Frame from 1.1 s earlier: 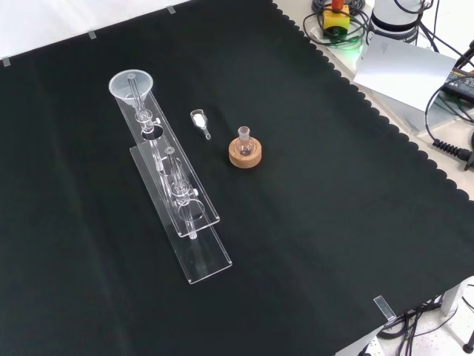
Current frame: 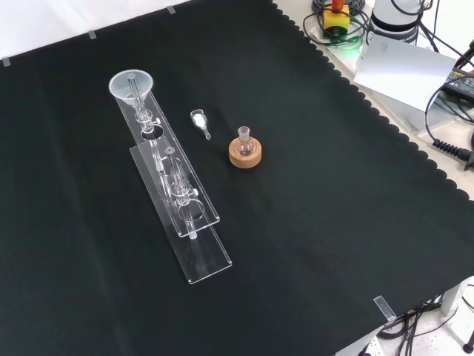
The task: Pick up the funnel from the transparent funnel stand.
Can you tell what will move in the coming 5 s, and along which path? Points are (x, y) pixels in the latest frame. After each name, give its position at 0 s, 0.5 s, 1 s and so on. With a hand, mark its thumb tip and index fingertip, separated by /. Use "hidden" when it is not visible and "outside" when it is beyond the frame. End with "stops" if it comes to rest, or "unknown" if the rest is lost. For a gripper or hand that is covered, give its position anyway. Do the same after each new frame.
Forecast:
white five-fingered robot hand: outside outside (171, 3)/(105, 0) (160, 31)/(95, 17) (162, 59)/(96, 53) (164, 76)/(96, 72) (167, 85)/(97, 85) (168, 89)/(97, 91) (169, 90)/(98, 93) (169, 90)/(99, 96) (167, 90)/(99, 99)

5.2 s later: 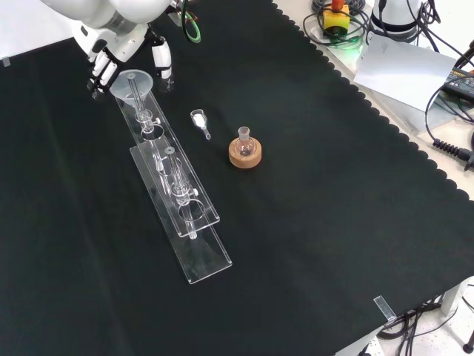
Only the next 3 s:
translucent plastic funnel: (131, 88) (131, 88) (131, 88) (132, 88) (133, 83) (134, 69) (134, 55)
white five-fingered robot hand: (167, 90)/(98, 99) (165, 89)/(97, 99) (164, 89)/(95, 99) (164, 91)/(96, 101) (167, 89)/(102, 96) (167, 76)/(100, 80) (167, 64)/(99, 66)

